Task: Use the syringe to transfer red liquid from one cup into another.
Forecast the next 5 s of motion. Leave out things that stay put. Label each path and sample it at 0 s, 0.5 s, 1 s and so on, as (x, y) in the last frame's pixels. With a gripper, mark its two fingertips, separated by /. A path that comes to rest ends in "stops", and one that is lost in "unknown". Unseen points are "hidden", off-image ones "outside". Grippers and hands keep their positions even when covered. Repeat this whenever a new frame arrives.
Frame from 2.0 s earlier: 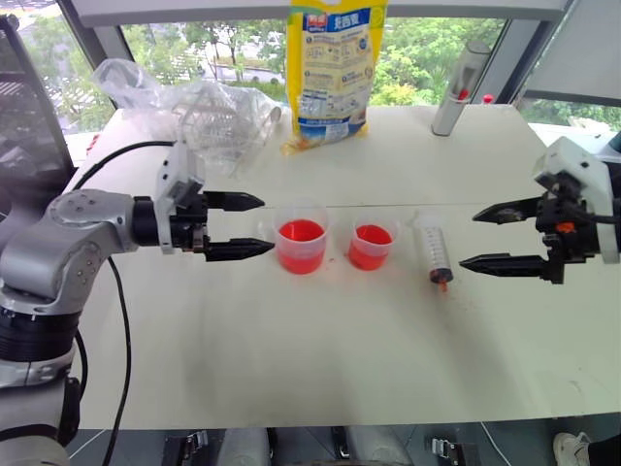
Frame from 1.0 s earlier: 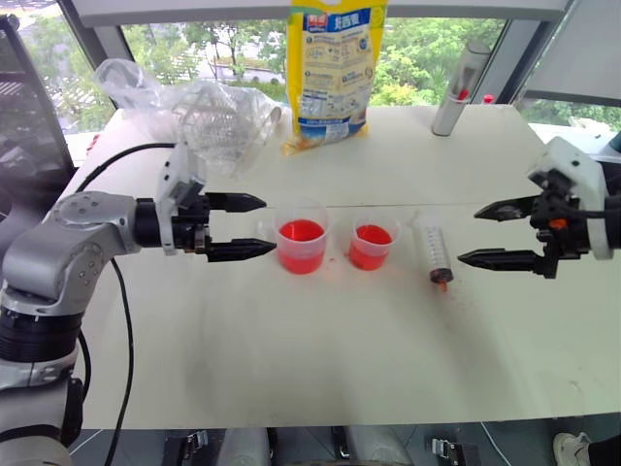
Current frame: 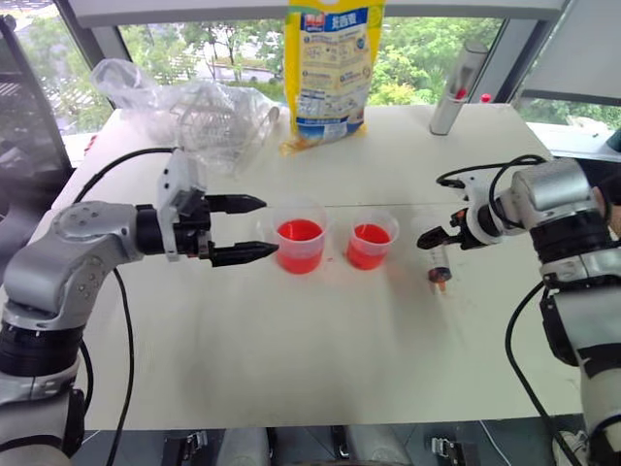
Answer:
clear plastic syringe: (434, 248) (434, 204) (435, 97) (339, 126) (300, 182) (292, 198) (289, 199) (287, 201) (285, 196) stops
left gripper: (267, 204)/(279, 247) (260, 190)/(276, 231) (253, 152)/(273, 190) (244, 124)/(266, 161) (262, 131)/(284, 169) (277, 140)/(295, 170) (286, 145)/(297, 165) (295, 150)/(300, 159) (295, 143)/(299, 149) (292, 137)/(297, 144) (291, 134)/(296, 141)
right gripper: (417, 245)/(456, 233) (409, 204)/(443, 193) (412, 98)/(443, 86) (318, 128)/(346, 116) (280, 184)/(306, 170) (274, 202)/(298, 185) (272, 205)/(296, 187) stops

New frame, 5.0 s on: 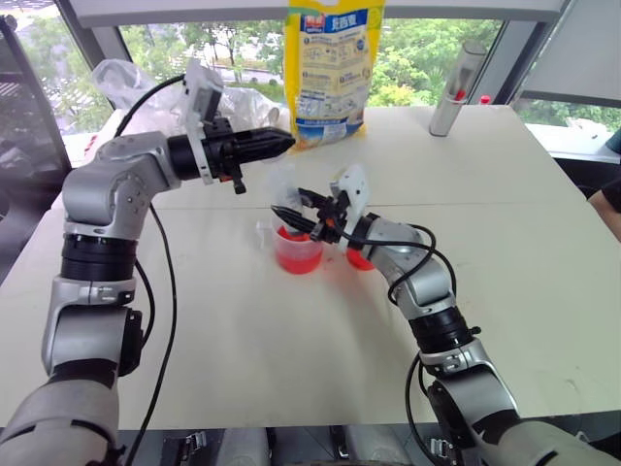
clear plastic syringe: (284, 194) (283, 194) (282, 193) (309, 173) (371, 158) (394, 154) (391, 156) (390, 158) (389, 162) (388, 166) (386, 171)
left gripper: (291, 134)/(296, 141) (276, 115)/(289, 132) (257, 92)/(281, 121) (262, 71)/(290, 105) (310, 58)/(336, 92) (367, 57)/(390, 90) (397, 71)/(413, 91) (404, 84)/(412, 92) (406, 92)/(411, 98) (406, 101)/(411, 107) (406, 109)/(410, 116)
right gripper: (271, 207)/(292, 187) (269, 206)/(291, 187) (268, 206)/(290, 187) (292, 186)/(317, 168) (350, 168)/(379, 154) (371, 163)/(402, 152) (368, 166)/(398, 155) (366, 167)/(397, 156) (365, 168)/(397, 157) stops

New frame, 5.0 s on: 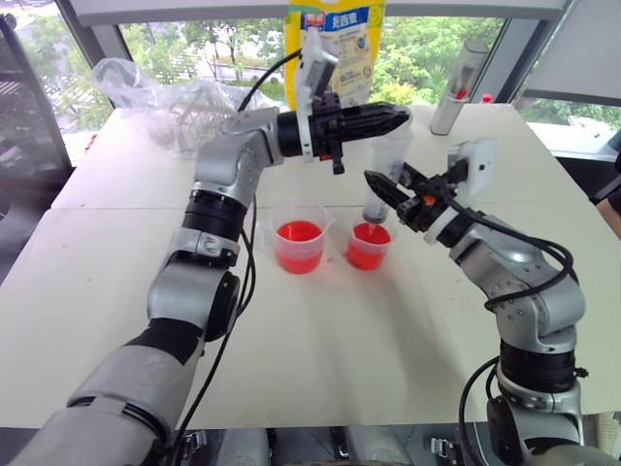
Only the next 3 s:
clear plastic syringe: (386, 171) (392, 164) (405, 150) (427, 161) (446, 207) (436, 246) (433, 249)
left gripper: (406, 109)/(410, 116) (399, 109)/(412, 126) (344, 104)/(369, 135) (274, 122)/(299, 152) (272, 162)/(295, 196) (271, 174)/(296, 210) (271, 183)/(295, 218)
right gripper: (364, 172)/(396, 160) (369, 165)/(402, 152) (382, 151)/(415, 137) (407, 157)/(437, 148) (426, 203)/(454, 194) (418, 239)/(451, 228) (418, 233)/(458, 223)

